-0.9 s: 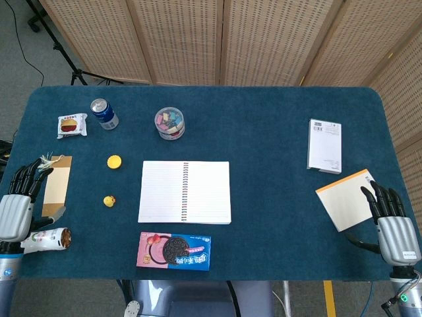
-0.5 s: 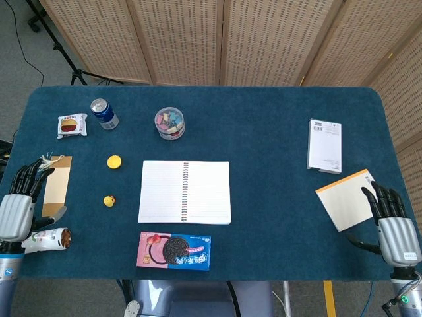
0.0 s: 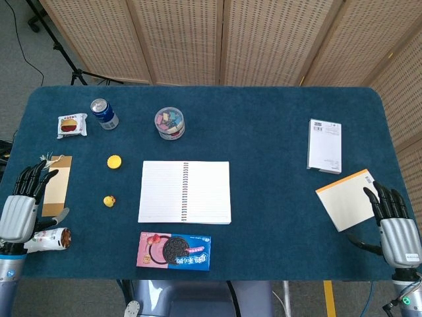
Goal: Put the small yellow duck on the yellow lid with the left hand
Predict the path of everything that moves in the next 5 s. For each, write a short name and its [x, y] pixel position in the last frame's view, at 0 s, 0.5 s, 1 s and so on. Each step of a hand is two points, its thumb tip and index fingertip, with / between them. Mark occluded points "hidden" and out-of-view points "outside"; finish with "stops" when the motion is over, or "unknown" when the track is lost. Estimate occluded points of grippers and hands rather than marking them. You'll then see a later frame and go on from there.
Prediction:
small yellow duck: [109, 201] [109, 201] [109, 201] [109, 201] [109, 201] [109, 201] [109, 201] [109, 201] [108, 199] [104, 190] [104, 175]
left robot hand: [68, 209]/[57, 171] [74, 209]/[70, 177] [86, 199]/[91, 178] [105, 202]/[112, 182] [103, 205]/[109, 187] [104, 208]/[111, 190] [105, 209]/[111, 193] [106, 207]/[111, 195] [105, 205]/[109, 194] [101, 195]/[105, 184] [102, 181]/[105, 169]

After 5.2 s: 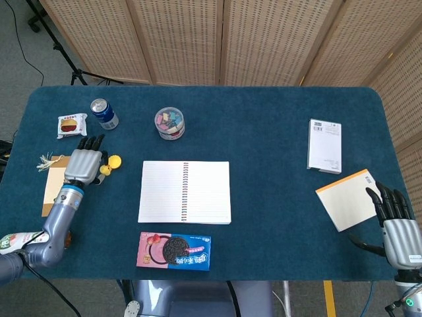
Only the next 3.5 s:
small yellow duck: [105, 170] [107, 160] [110, 159] stops
left robot hand: [103, 176]/[106, 164] [105, 166]/[108, 155] [109, 166]/[111, 154] [110, 167]/[112, 155] [112, 169]/[113, 152] [109, 169]/[110, 143] [91, 187]/[90, 155] [69, 212]/[64, 179]

